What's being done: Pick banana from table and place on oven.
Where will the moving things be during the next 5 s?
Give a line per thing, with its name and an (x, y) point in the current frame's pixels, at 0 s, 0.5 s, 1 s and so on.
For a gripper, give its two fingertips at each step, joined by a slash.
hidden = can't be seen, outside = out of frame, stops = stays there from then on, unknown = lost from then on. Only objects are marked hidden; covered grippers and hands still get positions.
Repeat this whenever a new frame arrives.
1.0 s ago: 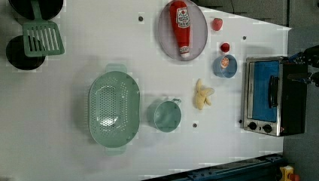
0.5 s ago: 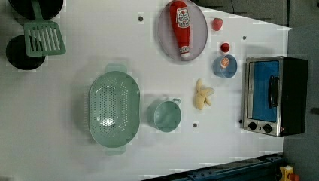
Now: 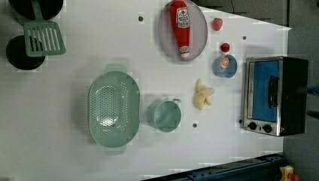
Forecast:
plush peeled banana: (203, 95) (203, 95) (203, 95) (203, 96) (203, 99) (216, 98) (262, 102) (310, 103) (299, 99) (307, 111) (306, 112)
black robot gripper: (295, 90)/(306, 113) (232, 88)/(244, 105) (213, 86)/(225, 101) (204, 88)/(215, 102) (200, 92)/(207, 98) (214, 91)/(222, 98) (260, 93)/(270, 102) (308, 93)/(317, 102) (296, 89)/(307, 97) (304, 101)/(314, 110) (308, 99)/(317, 115)

